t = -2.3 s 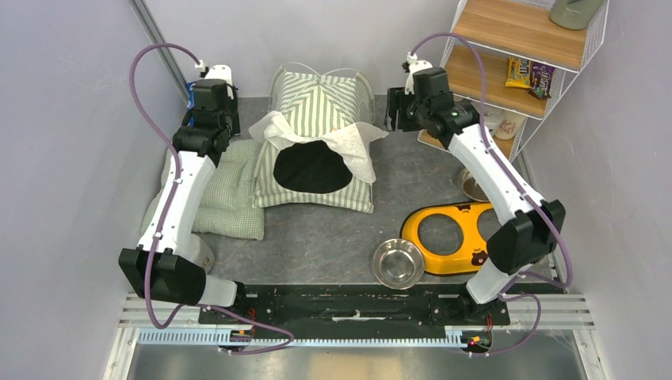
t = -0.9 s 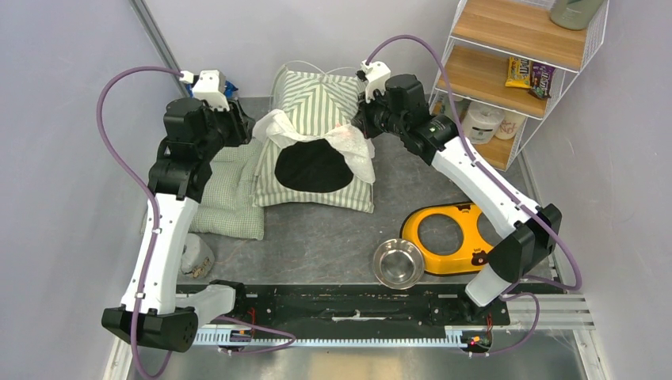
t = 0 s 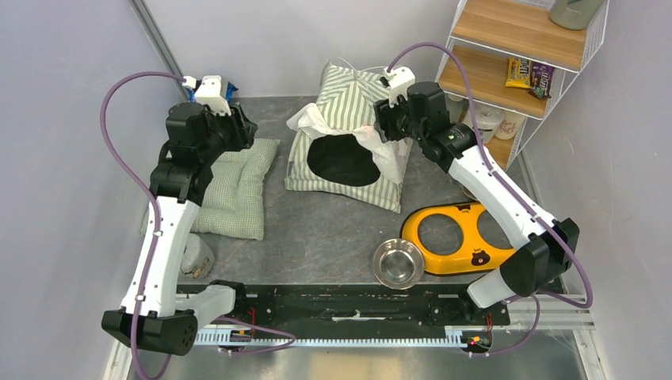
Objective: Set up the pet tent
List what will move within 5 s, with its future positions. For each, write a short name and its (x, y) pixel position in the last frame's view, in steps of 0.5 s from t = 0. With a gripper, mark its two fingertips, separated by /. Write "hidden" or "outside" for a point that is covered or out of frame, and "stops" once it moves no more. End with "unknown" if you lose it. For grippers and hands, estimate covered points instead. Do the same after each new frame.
green checkered cushion: (210, 189) (210, 189) (210, 189) (210, 189) (212, 186) (223, 164) (240, 149) (281, 161) (341, 188) (362, 177) (358, 170)
robot's left gripper: (242, 125)/(255, 125) (229, 129)/(243, 127) (183, 139)/(199, 134) (178, 154)/(194, 148) (182, 153)/(198, 147) (188, 155)/(203, 150) (199, 157)/(214, 152) (216, 169)/(230, 165) (249, 174)/(261, 171) (278, 143)/(287, 143) (302, 114)/(312, 117)
robot's right gripper: (375, 125)/(391, 117) (351, 109)/(378, 95) (258, 173)/(282, 164) (240, 217)/(263, 204) (251, 210)/(251, 210) (252, 169)/(252, 169) (251, 134)/(251, 134) (309, 147)/(309, 147) (375, 178)/(375, 178) (400, 161)/(400, 161) (384, 162)/(384, 162)

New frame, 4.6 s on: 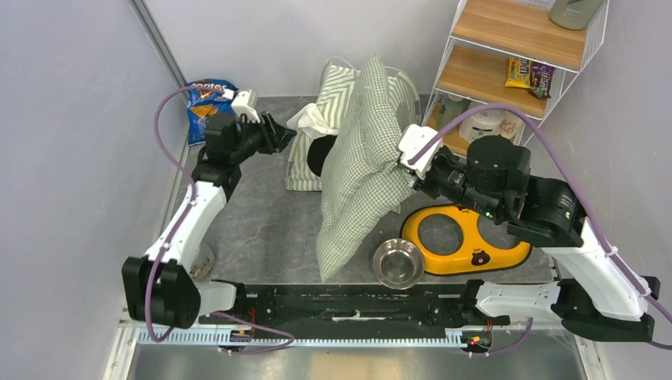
green striped pet tent: (350, 136) (350, 134) (339, 131) (319, 128) (313, 131) (310, 132) stops
green checkered cushion: (363, 170) (357, 170) (353, 170) (351, 170) (330, 182) (331, 191) (344, 208) (336, 199) (327, 200) (328, 200) (333, 196)
robot's left gripper: (285, 131)/(295, 131) (303, 114)/(314, 118) (314, 112)/(314, 112) (294, 118)/(294, 118) (287, 135)/(287, 135) stops
robot's right gripper: (399, 158)/(399, 158) (381, 162)/(381, 162) (383, 161)/(383, 161) (382, 173)/(382, 173) (352, 206)/(352, 206) (358, 218)/(376, 196) (359, 197)/(376, 185) (334, 166)/(334, 166) (329, 174)/(329, 174) (324, 171)/(330, 167) (321, 157)/(342, 150)

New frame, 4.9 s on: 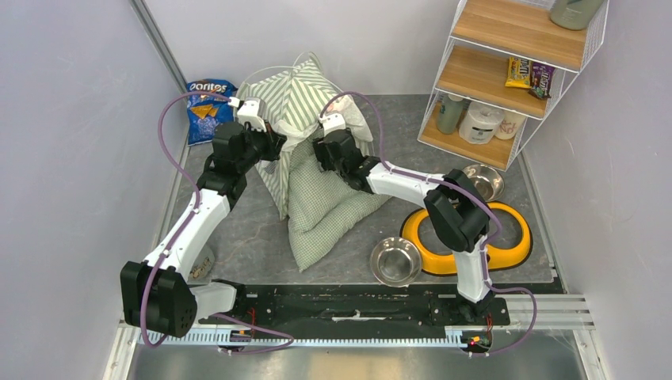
green checkered cushion: (332, 196) (339, 197) (339, 197) (339, 197) (338, 196) (333, 189) (327, 182) (332, 168) (339, 182) (337, 184) (335, 176)
robot's right gripper: (321, 156)/(340, 149) (330, 156)/(357, 152) (335, 154)/(363, 150) (324, 165)/(351, 154) (325, 204)/(336, 197) (328, 181)/(328, 181) (315, 171)/(315, 171) (317, 161)/(323, 158) (324, 146)/(349, 137) (313, 183)/(333, 164) (335, 166)/(335, 166)

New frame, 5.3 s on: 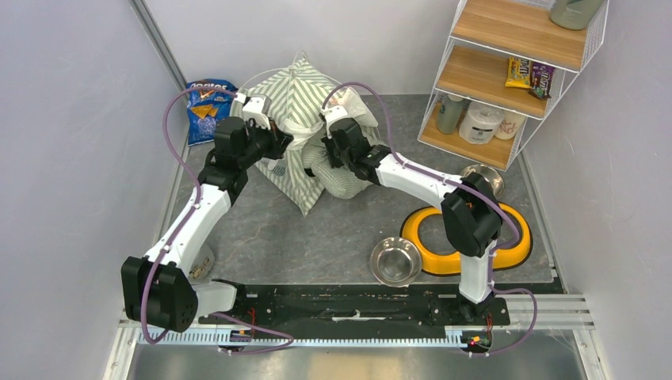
robot's right gripper: (332, 151)/(332, 151) (318, 156)/(333, 150) (352, 140)/(379, 135) (345, 159)/(348, 158) (331, 141)/(331, 141) (323, 133)/(323, 133) (331, 149)/(347, 146) (313, 170)/(330, 158) (314, 181)/(314, 181) (316, 147)/(316, 147) (304, 151)/(306, 152)

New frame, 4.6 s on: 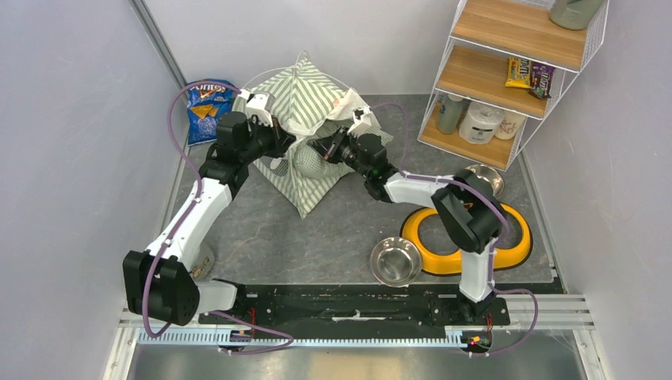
robot's right gripper: (311, 142)/(311, 142) (306, 150)/(313, 152) (337, 139)/(361, 140) (357, 147)/(357, 147) (331, 137)/(331, 137) (337, 134)/(339, 133) (336, 132)/(359, 126) (309, 174)/(321, 165) (311, 157)/(311, 157) (299, 152)/(299, 152) (306, 182)/(316, 181)

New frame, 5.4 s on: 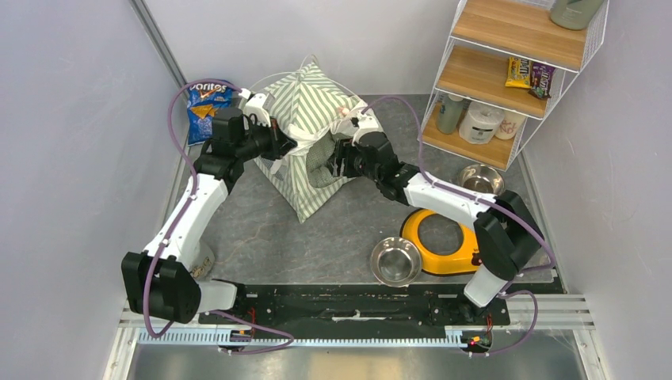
green striped pet tent: (312, 139) (312, 139) (312, 139) (310, 139) (310, 139) (310, 139) (305, 141) (306, 141) (324, 140) (343, 138) (348, 138)
green checkered cushion: (330, 155) (330, 155) (330, 155) (332, 155) (333, 155) (332, 155) (329, 156) (329, 157) (336, 160) (343, 164) (345, 165)
robot's left gripper: (296, 143)/(296, 143) (296, 143)/(296, 143) (296, 143)/(296, 143) (298, 143)/(298, 143) (298, 143)/(298, 143) (299, 143)/(299, 143) (300, 143)/(300, 143) (298, 144)/(298, 144) (309, 128)/(309, 128) (298, 130)/(307, 136) (284, 134)/(295, 141)
robot's right gripper: (326, 163)/(343, 161) (350, 151)/(354, 150) (339, 143)/(339, 143) (352, 145)/(363, 143) (345, 138)/(366, 135) (304, 176)/(308, 176) (305, 179)/(313, 179) (338, 156)/(357, 155) (374, 157)/(396, 157) (377, 147)/(399, 147) (379, 132)/(381, 132)

